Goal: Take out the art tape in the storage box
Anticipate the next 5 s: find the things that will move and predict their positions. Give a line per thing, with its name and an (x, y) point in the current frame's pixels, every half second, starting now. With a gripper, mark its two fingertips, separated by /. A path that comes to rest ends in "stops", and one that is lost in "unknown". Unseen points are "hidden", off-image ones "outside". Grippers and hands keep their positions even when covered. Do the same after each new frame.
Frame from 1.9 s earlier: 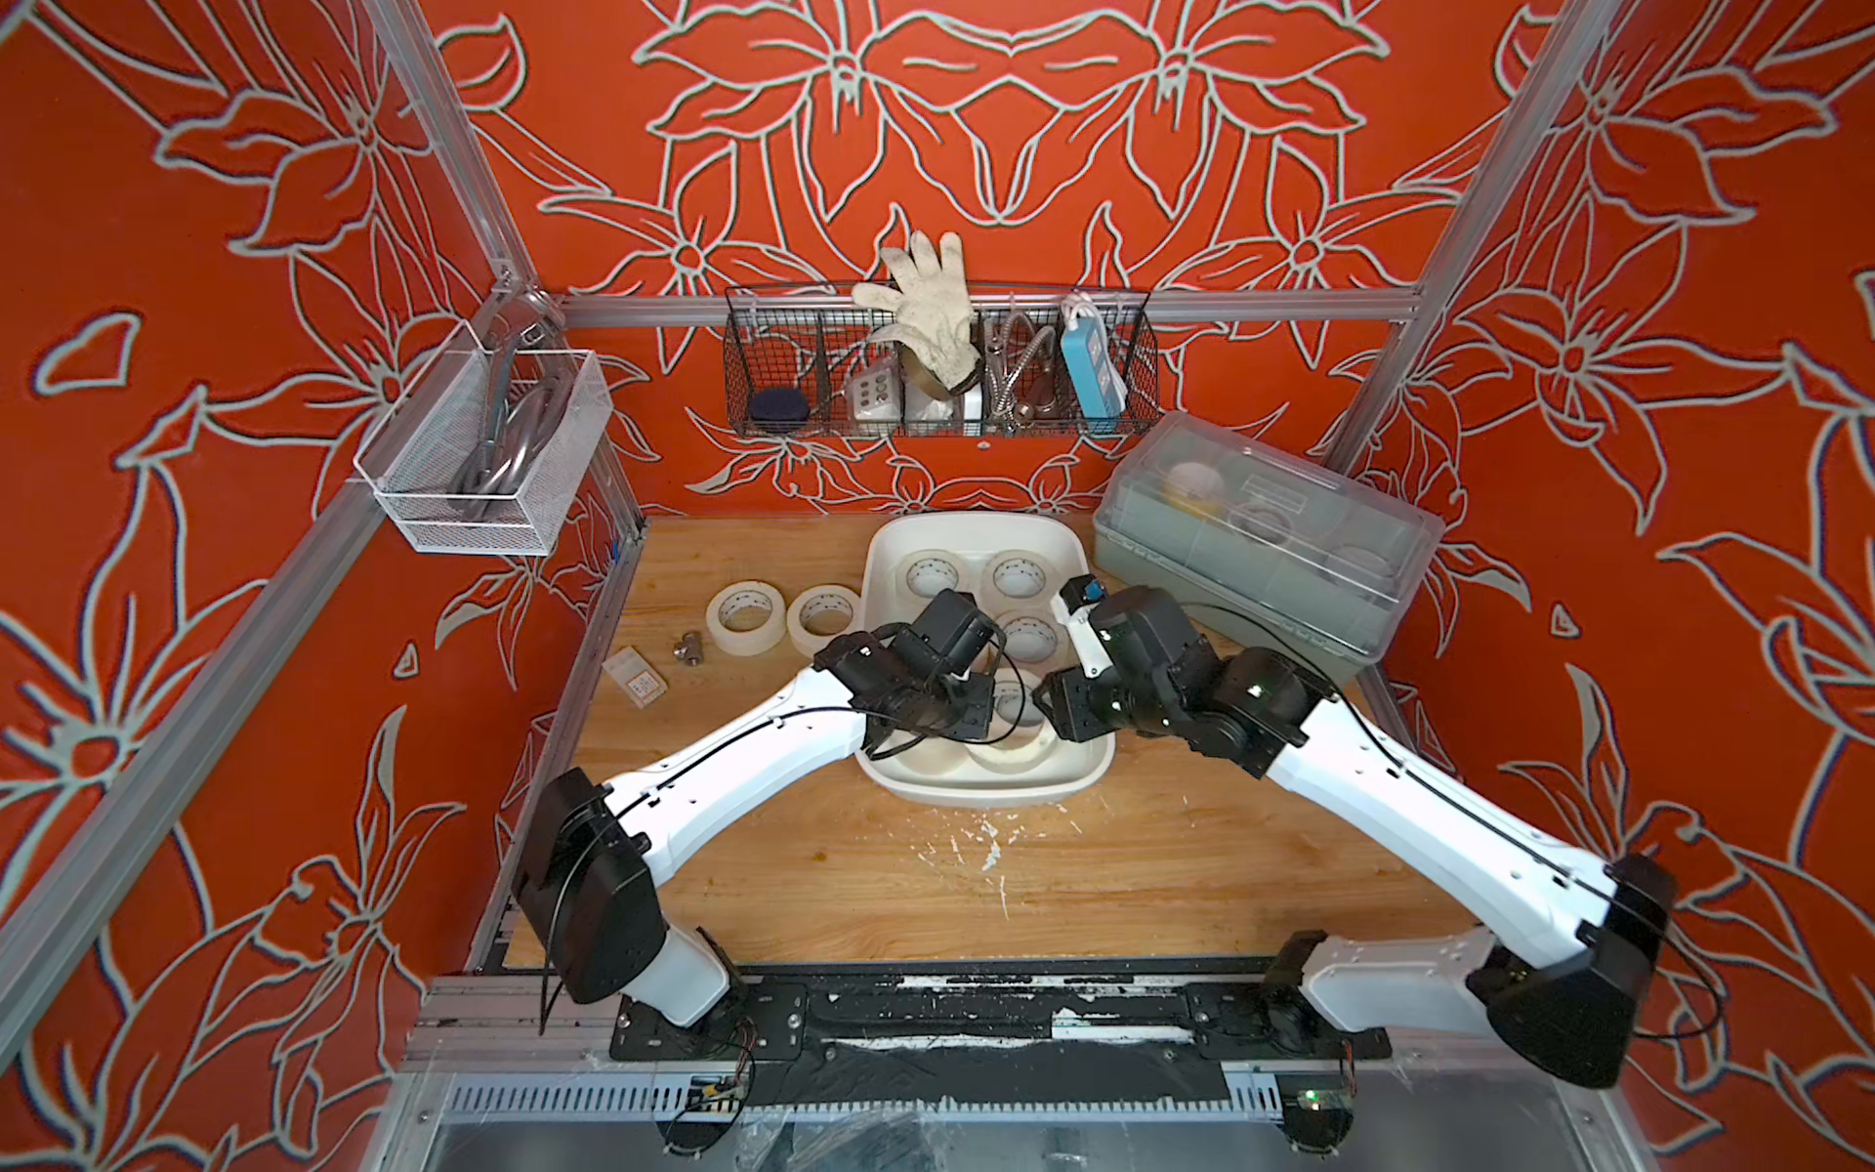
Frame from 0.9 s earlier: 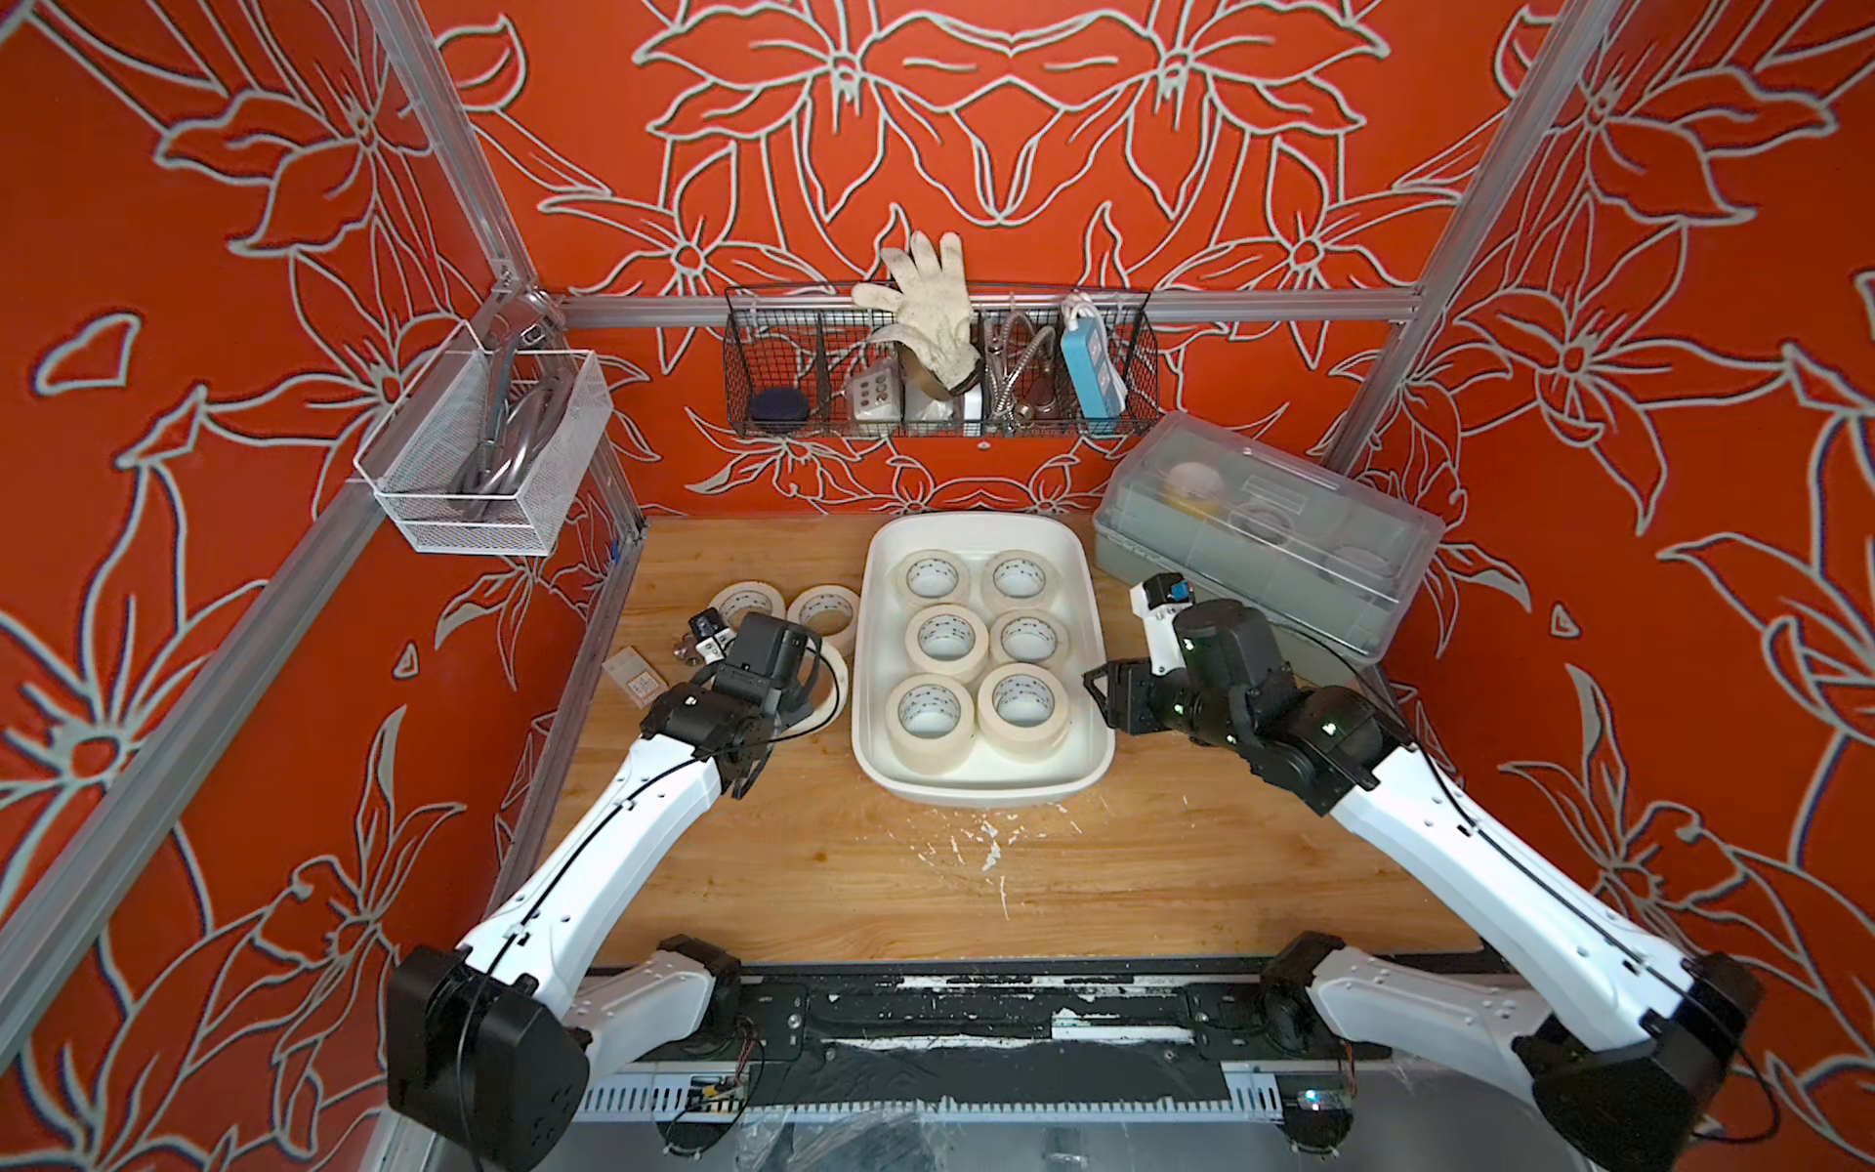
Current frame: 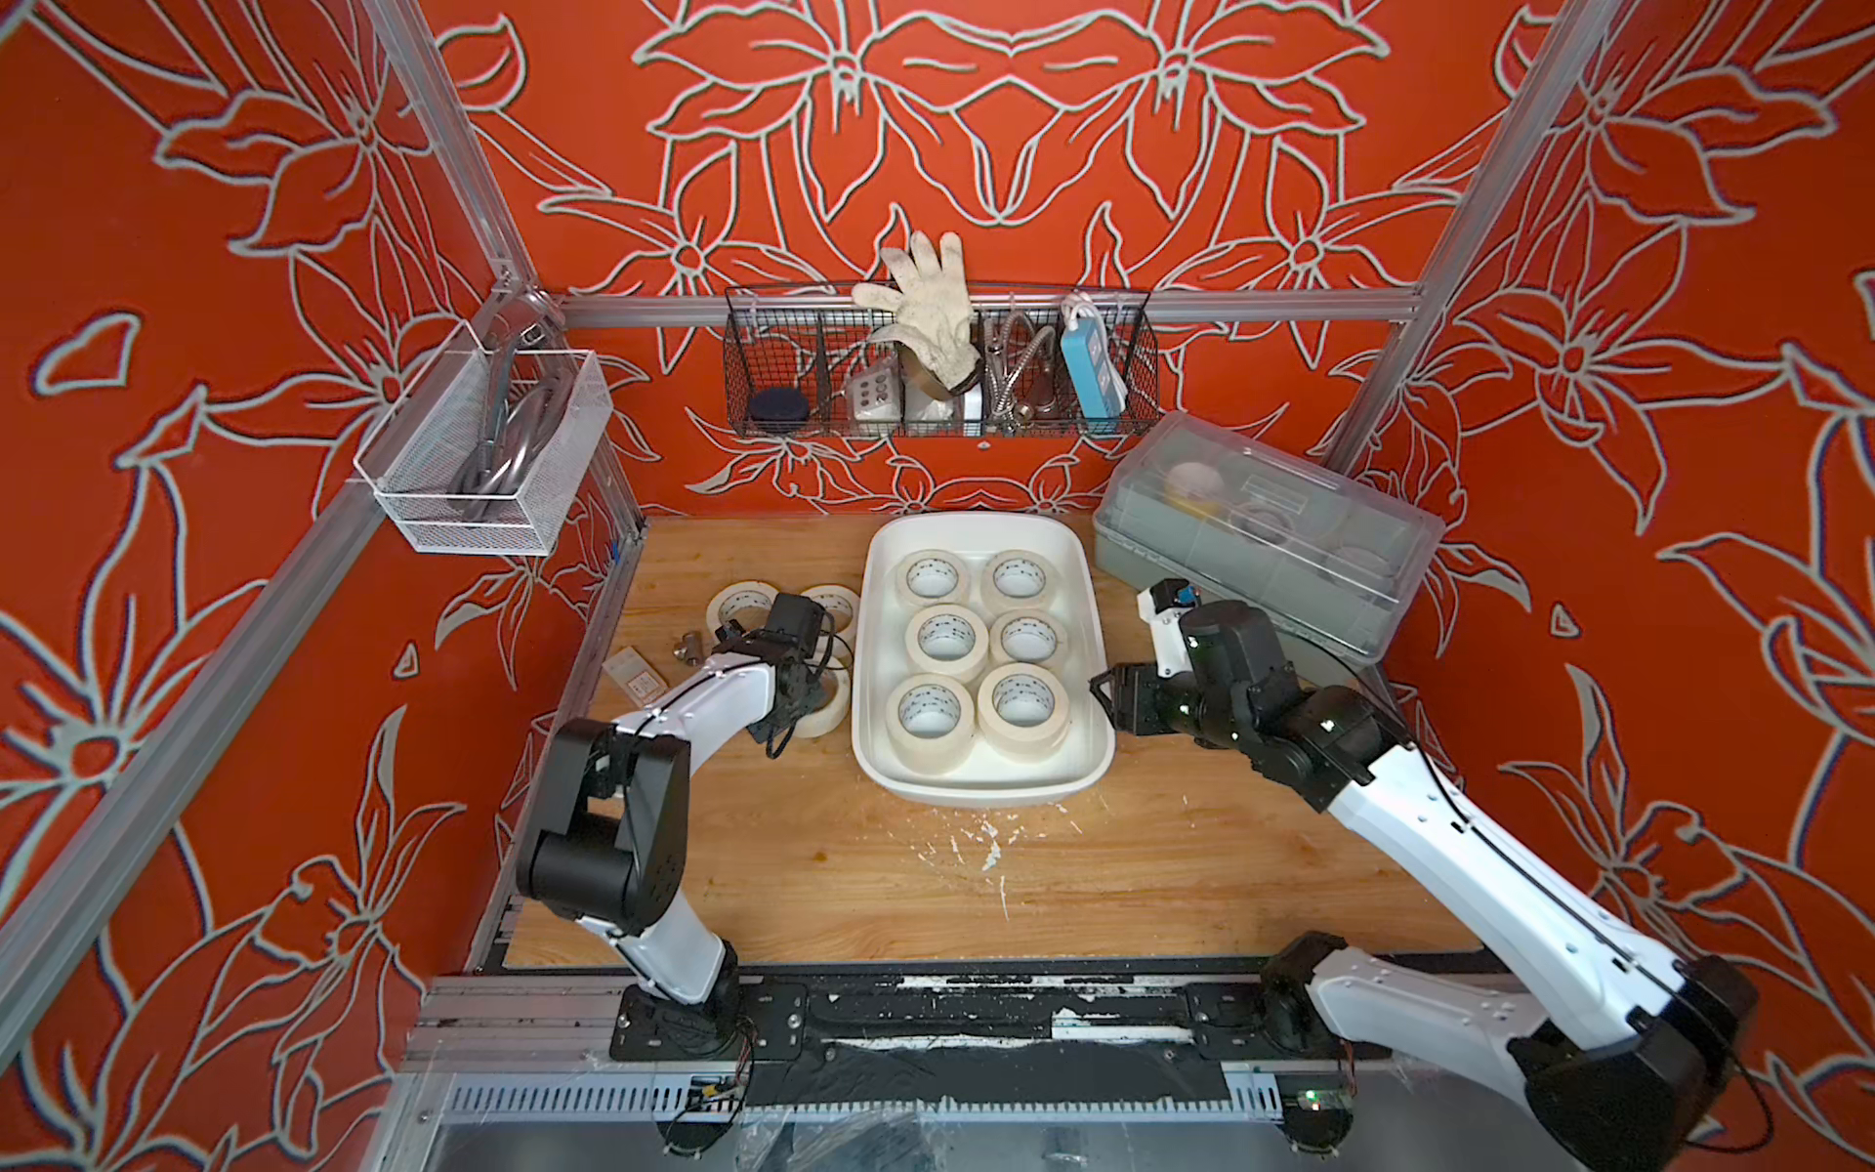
robot's left gripper: (774, 713)/(784, 706) (794, 698)/(804, 691) (772, 698)/(815, 670) (751, 662)/(814, 622) (717, 674)/(789, 634) (714, 693)/(789, 657) (723, 699)/(798, 665) (730, 701)/(804, 667) (740, 701)/(813, 668) (779, 700)/(848, 673) (850, 674)/(922, 670)
robot's right gripper: (1094, 683)/(1135, 682) (1097, 681)/(1140, 680) (1094, 685)/(1135, 685) (1086, 686)/(1135, 685) (1049, 671)/(1109, 666) (998, 645)/(1055, 642) (975, 630)/(1028, 628) (962, 643)/(1001, 639) (973, 638)/(986, 636) (1007, 614)/(1020, 612) (1064, 646)/(1078, 643)

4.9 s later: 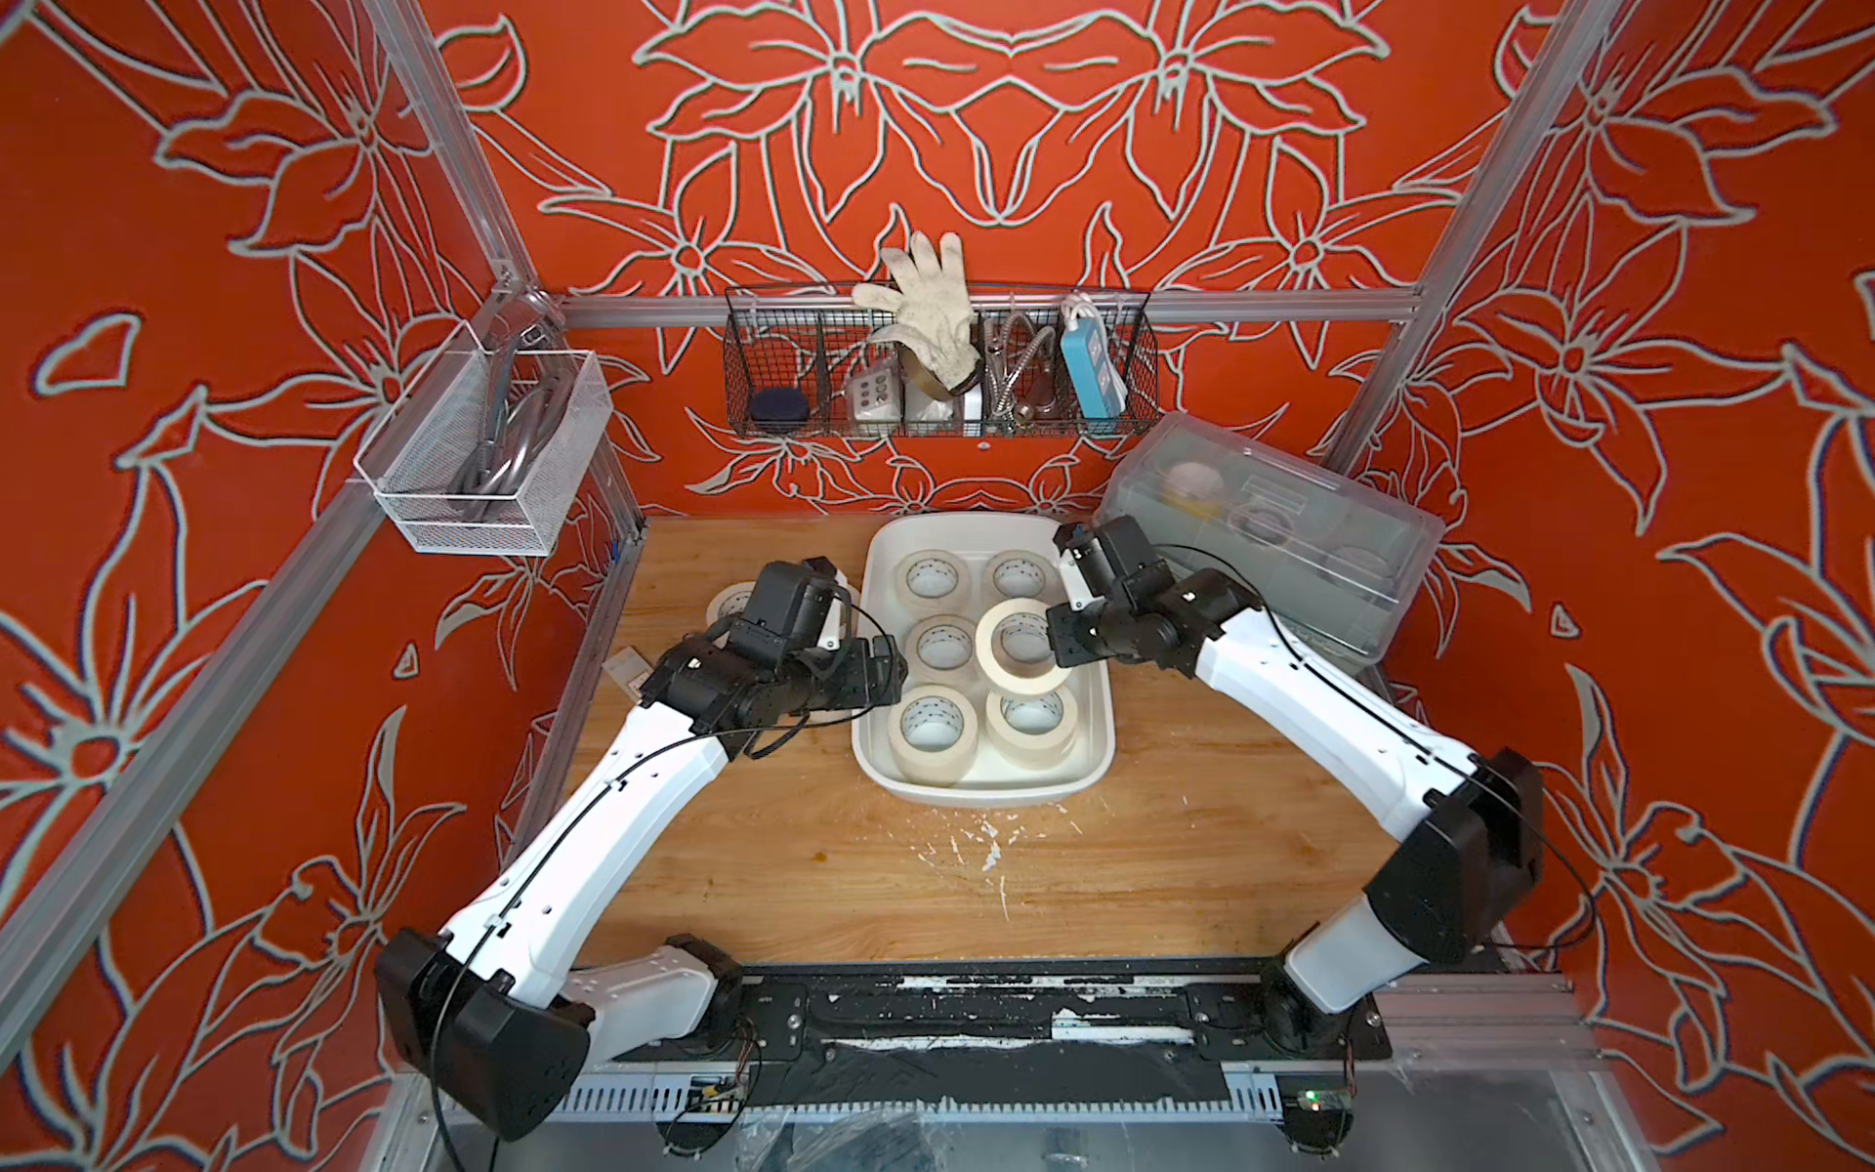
cream tape roll: (1025, 645) (1060, 694) (1063, 706) (1057, 709) (1051, 711) (989, 679) (893, 664) (801, 678) (728, 691) (738, 697) (747, 685)
robot's left gripper: (834, 678)/(906, 670) (928, 675)/(998, 687) (992, 683)/(1053, 699) (1015, 690)/(1041, 697) (1014, 693)/(1031, 698) (956, 669)/(972, 671) (816, 647)/(832, 643) (715, 696)/(727, 684) (691, 725)/(699, 711) (705, 728)/(713, 715) (720, 714)/(729, 699)
robot's right gripper: (1051, 635)/(1065, 632) (1093, 681)/(1107, 677) (1093, 692)/(1108, 688) (1094, 696)/(1108, 693) (1084, 689)/(1114, 680) (1082, 683)/(1121, 671) (1089, 679)/(1131, 666) stops

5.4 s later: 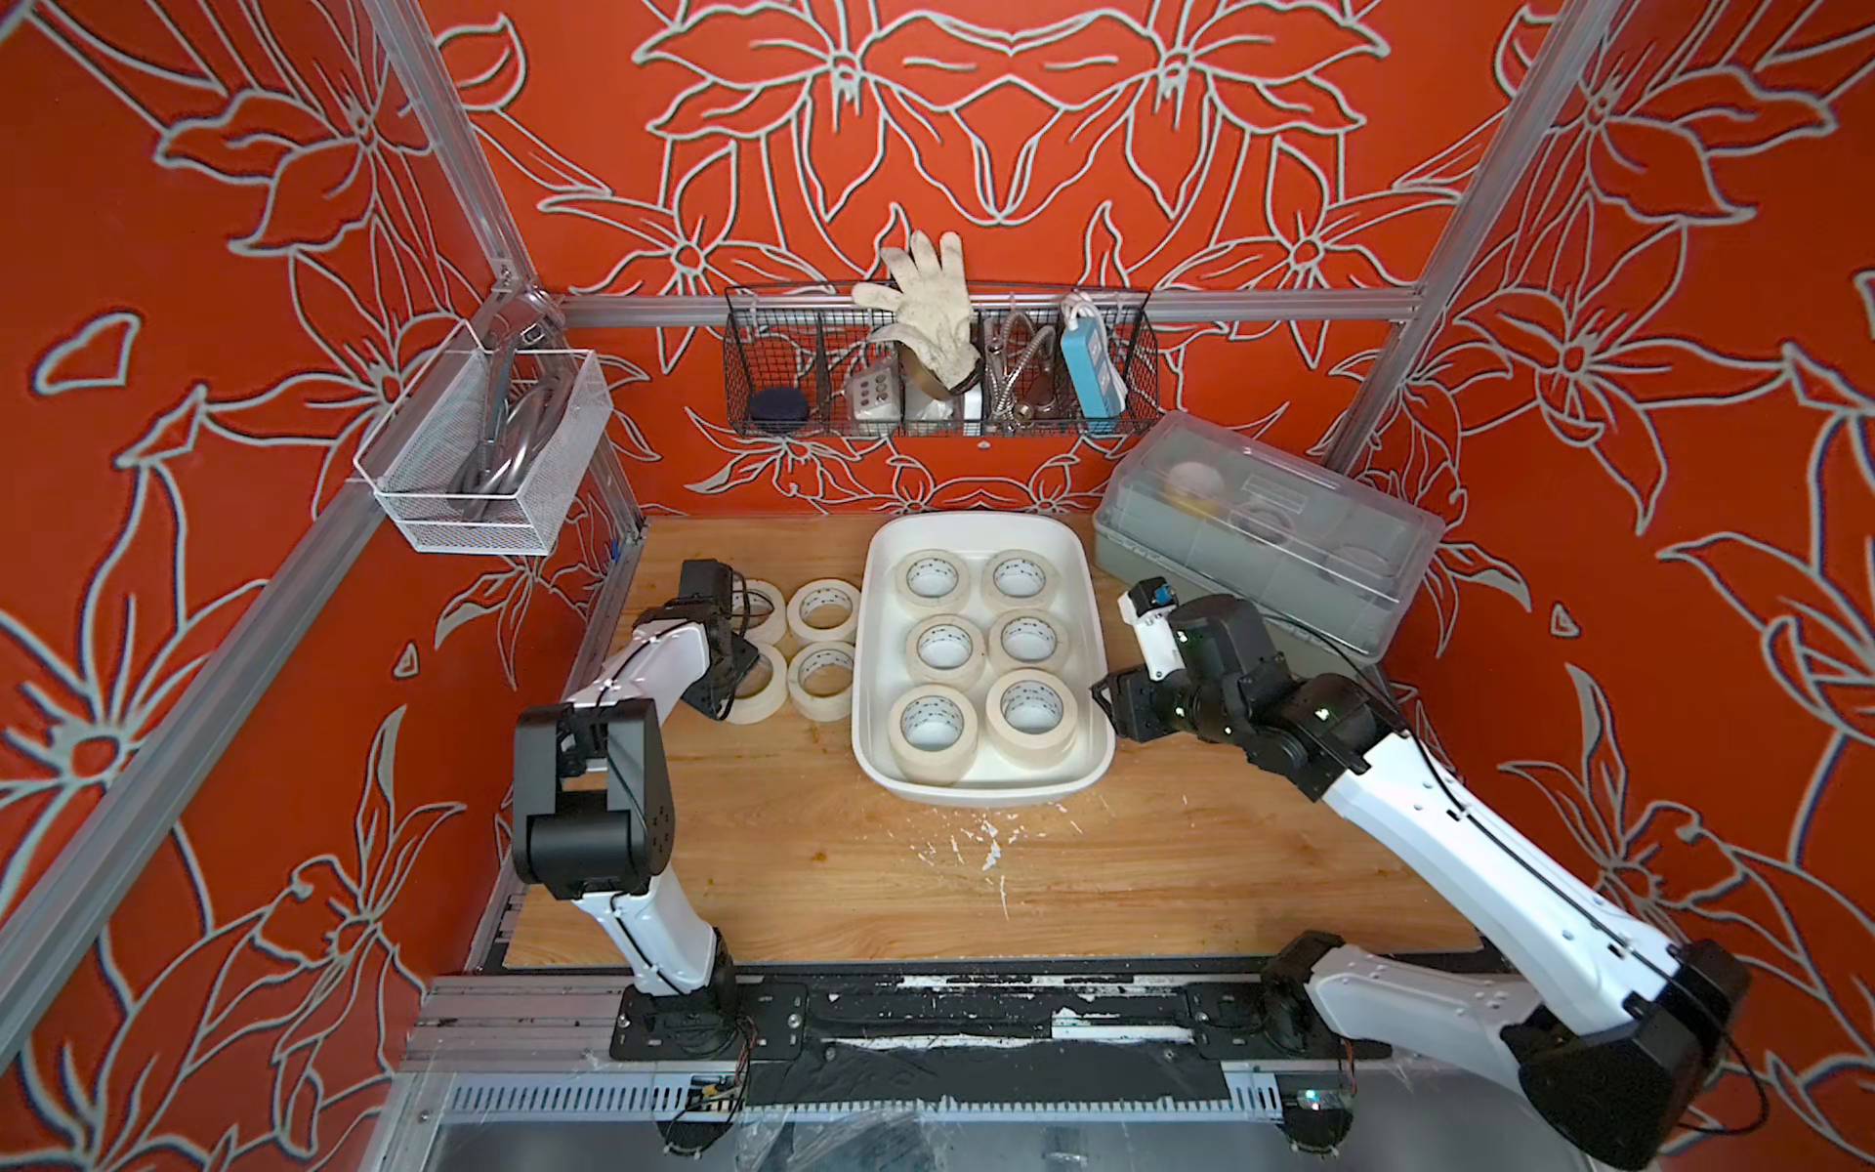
cream tape roll: (1031, 715) (1031, 715) (1031, 715) (1031, 715) (1031, 715) (1031, 715) (1031, 715) (1029, 680) (1011, 664) (987, 678) (981, 686)
robot's left gripper: (710, 702)/(735, 669) (684, 689)/(733, 638) (740, 682)/(809, 640) (806, 695)/(878, 669) (809, 700)/(883, 681) (811, 701)/(885, 682) (816, 706)/(886, 688) (827, 708)/(894, 693) (854, 676)/(923, 665) (898, 676)/(960, 677) (911, 682)/(955, 684)
robot's right gripper: (1095, 690)/(1138, 679) (1095, 691)/(1138, 680) (1080, 701)/(1129, 685) (1058, 679)/(1107, 662) (1044, 696)/(1083, 682) (1042, 705)/(1069, 696) (1050, 702)/(1064, 698) (1051, 677)/(1065, 673) (1030, 643)/(1044, 637) (1003, 663)/(1017, 654) (999, 666)/(1013, 657)

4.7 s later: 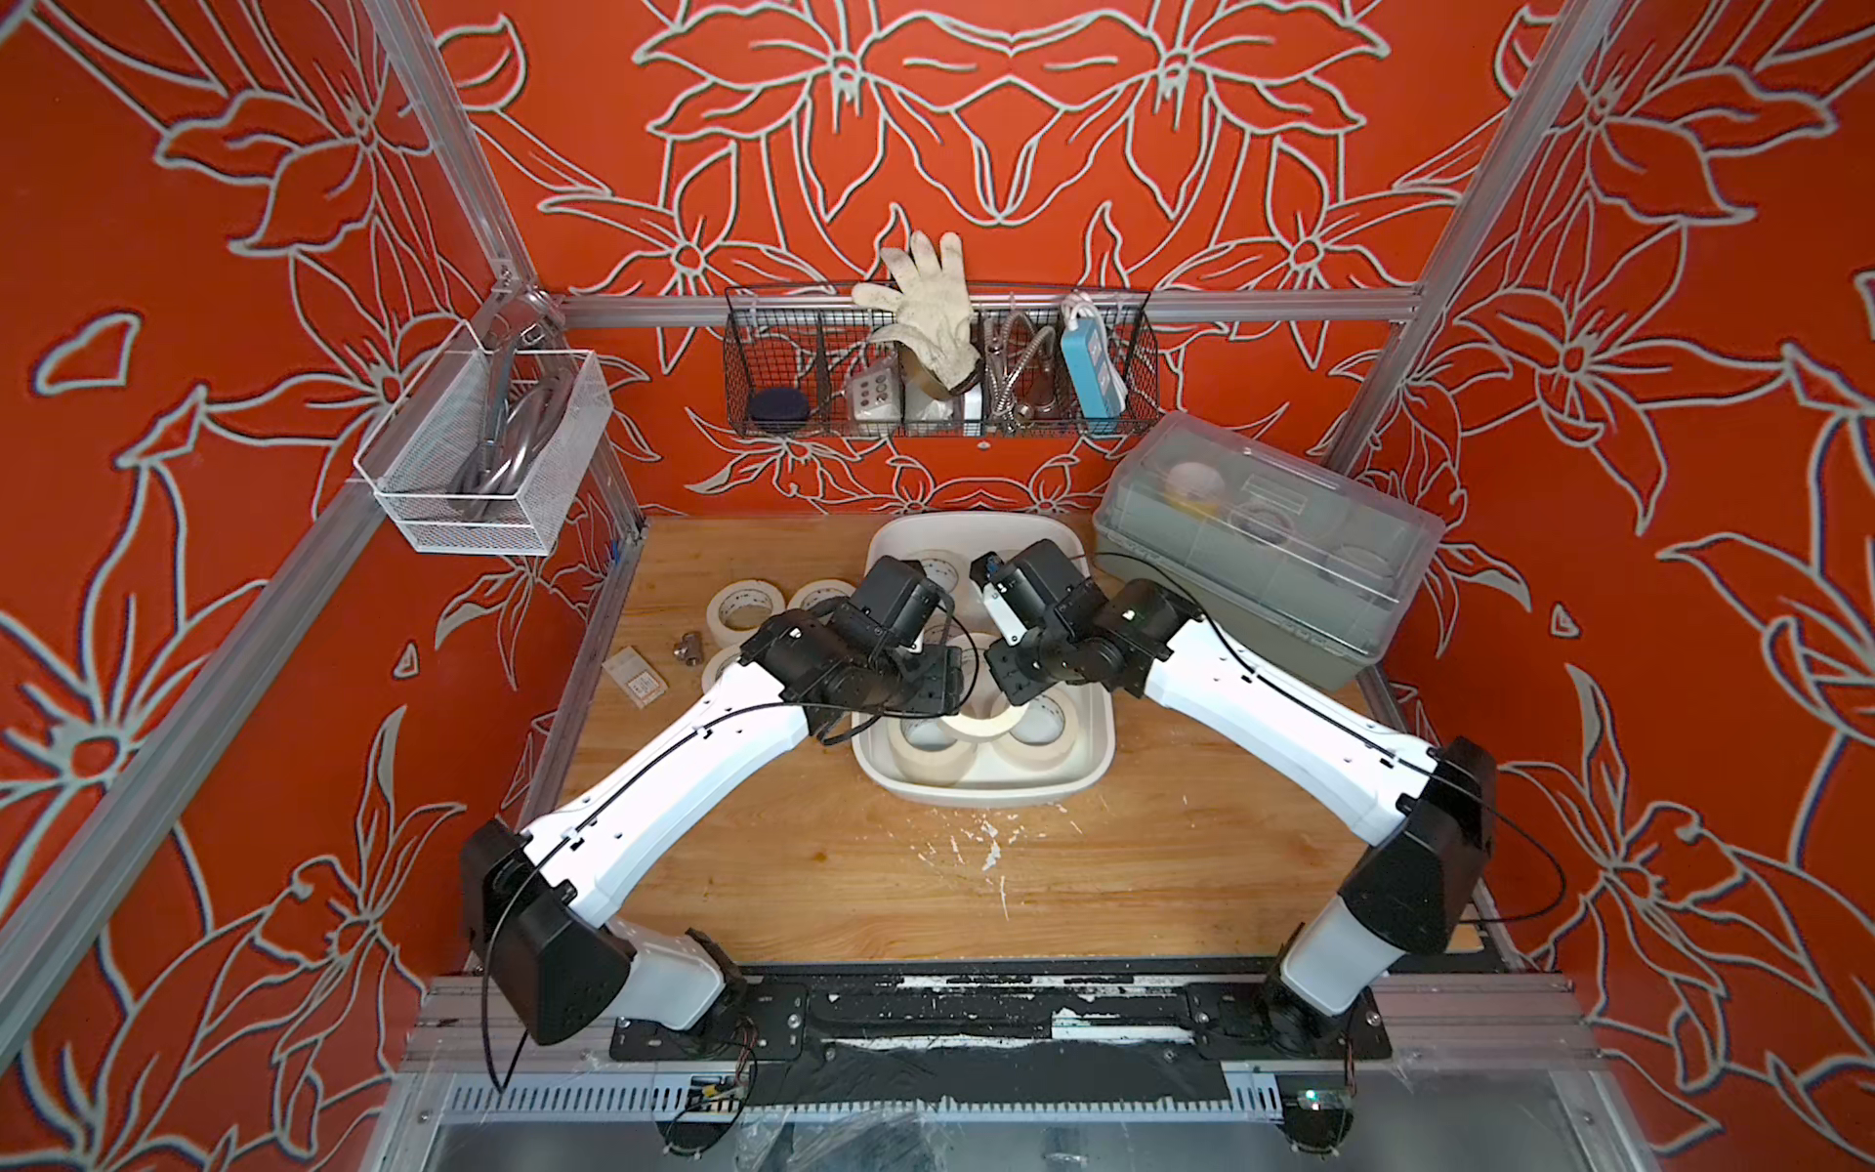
cream tape roll: (981, 686) (981, 686) (969, 696) (887, 691) (792, 716) (769, 757) (793, 772) (806, 771) (814, 767) stops
robot's left gripper: (905, 682)/(961, 684) (923, 682)/(951, 683) (931, 685)/(948, 685) (846, 692)/(862, 689) (742, 738)/(757, 729) (723, 794)/(735, 782) (758, 801)/(768, 790) (780, 792)/(791, 782) (786, 788)/(804, 773) (773, 775)/(811, 744) (773, 742)/(835, 712)
robot's right gripper: (999, 666)/(1013, 657) (999, 667)/(1013, 659) (999, 670)/(1020, 657) (1028, 649)/(1068, 627) (1055, 653)/(1094, 636) (1066, 661)/(1103, 646) (1066, 666)/(1103, 653) (1067, 667)/(1103, 655) (1068, 666)/(1105, 655) (1068, 667)/(1105, 656) (1052, 672)/(1094, 663)

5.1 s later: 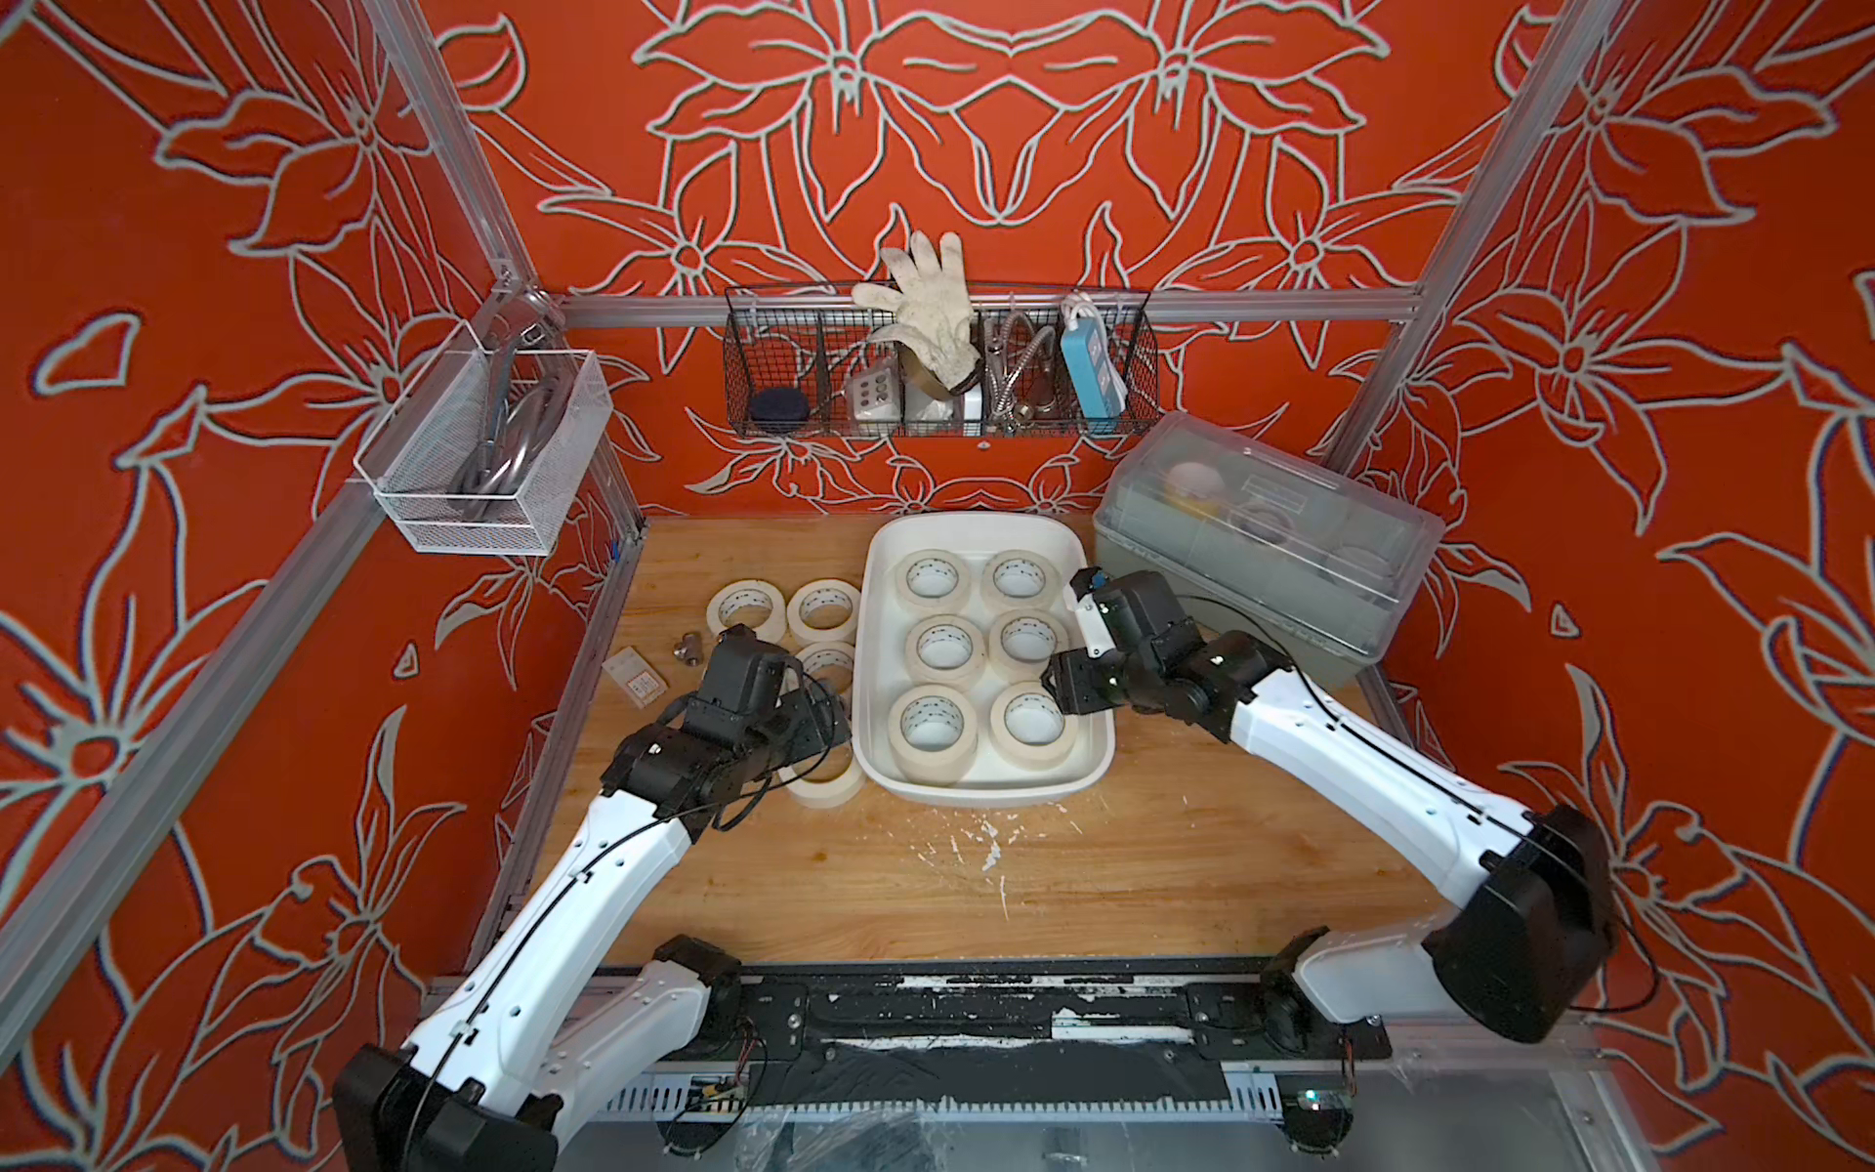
cream tape roll: (932, 730) (932, 730) (932, 730) (944, 717) (974, 694) (1004, 690) (1014, 696) (949, 695) (827, 690) (739, 745) (731, 766)
robot's left gripper: (774, 737)/(843, 708) (787, 755)/(856, 736) (797, 755)/(865, 736) (816, 729)/(885, 714) (855, 693)/(932, 699) (922, 661)/(991, 680) (970, 675)/(984, 679) (939, 680)/(954, 683) (788, 690)/(802, 684) (692, 780)/(701, 767) (702, 808)/(709, 795)
robot's right gripper: (1044, 679)/(1086, 670) (976, 703)/(1016, 694) (948, 725)/(982, 718) (961, 717)/(973, 714) (999, 673)/(1012, 669) (1032, 667)/(1045, 663) (1041, 678)/(1055, 673) (1042, 663)/(1083, 648) (1061, 657)/(1103, 645) (1059, 663)/(1101, 654) (1057, 670)/(1098, 662)

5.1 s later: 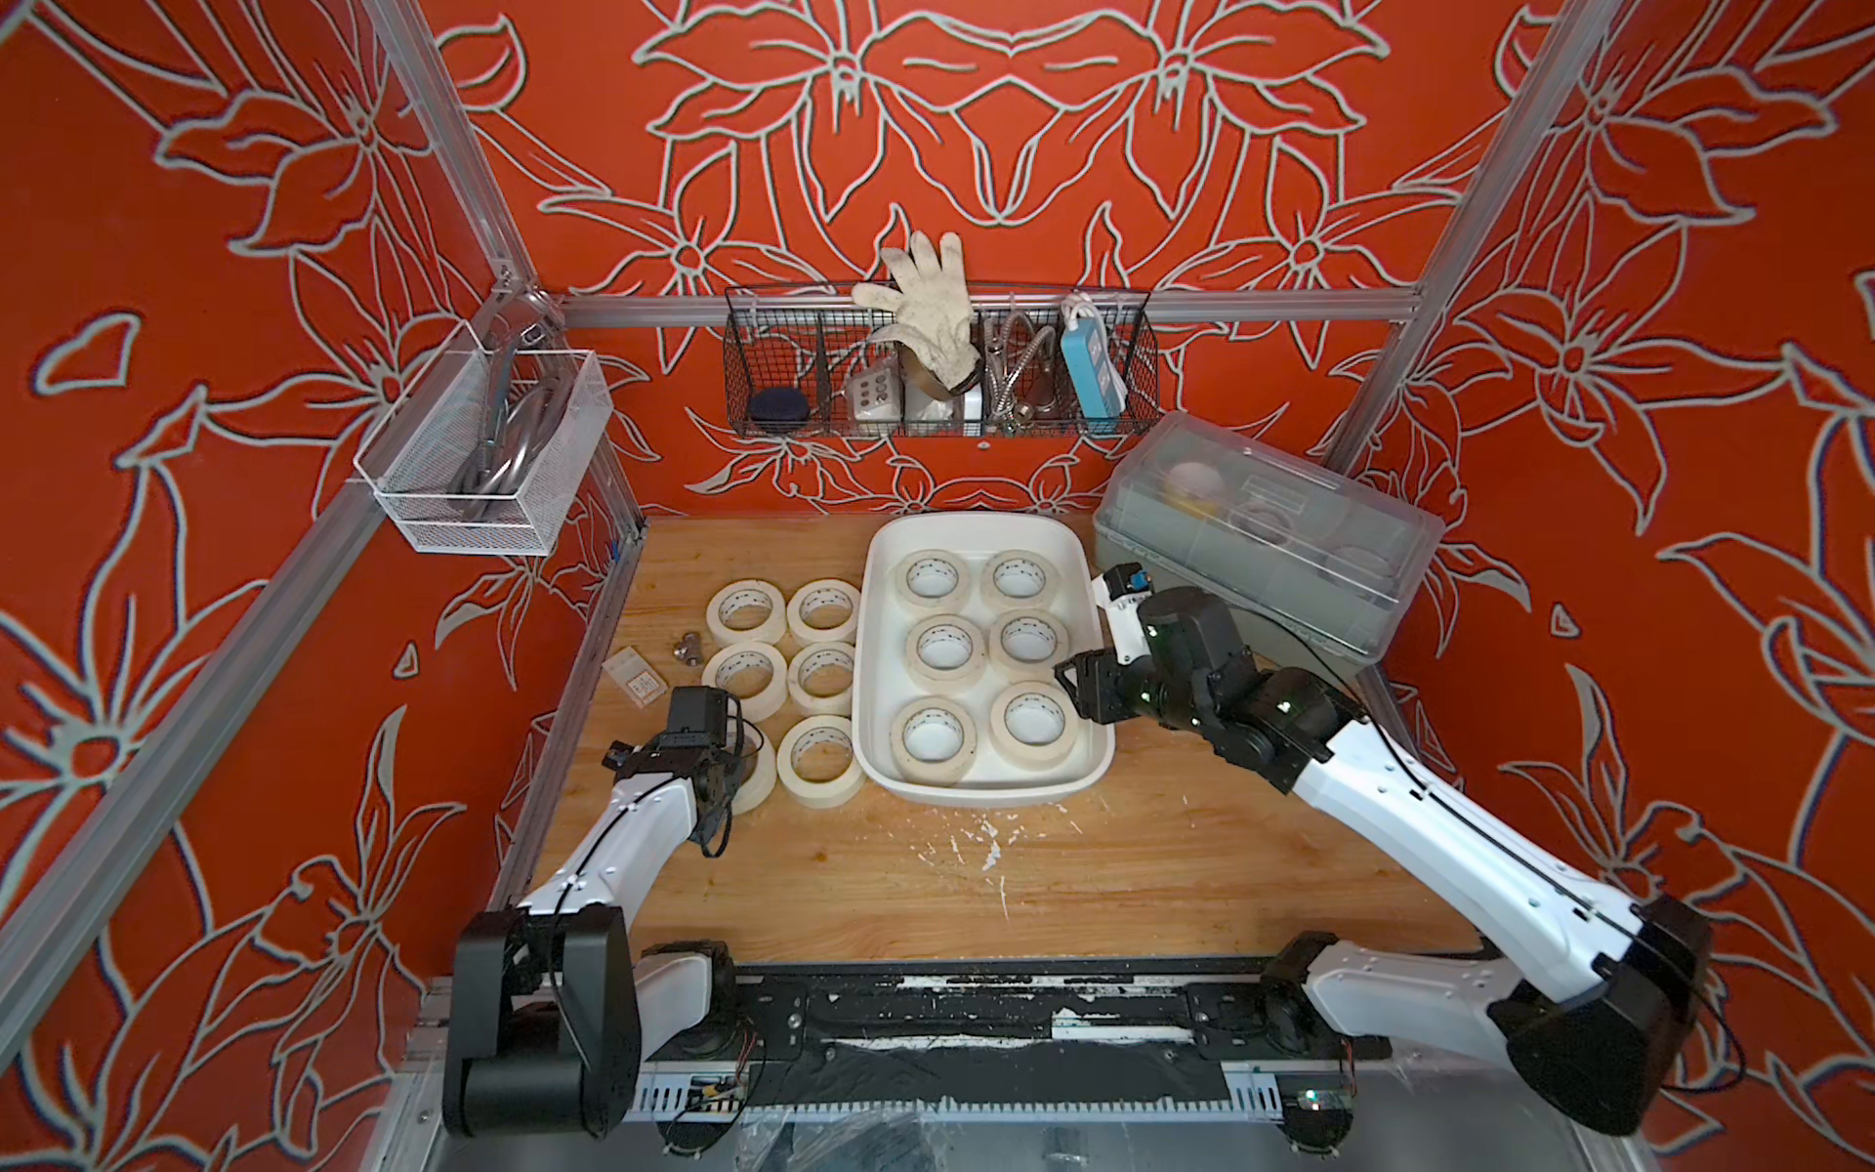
robot's left gripper: (705, 805)/(712, 792) (706, 797)/(719, 768) (693, 773)/(733, 706) (744, 684)/(809, 636) (865, 657)/(936, 649) (903, 678)/(962, 675) (895, 671)/(939, 661) (912, 666)/(928, 661) (908, 653)/(922, 650) (913, 635)/(929, 635) (925, 663)/(941, 667)
robot's right gripper: (1058, 669)/(1098, 662) (1060, 670)/(1101, 662) (1069, 668)/(1111, 661) (1072, 678)/(1120, 669) (1079, 682)/(1132, 674) (1084, 685)/(1137, 678) (1081, 712)/(1131, 706) (1078, 714)/(1127, 710) (1076, 713)/(1123, 708) (1067, 664)/(1110, 657) (1011, 663)/(1050, 651)

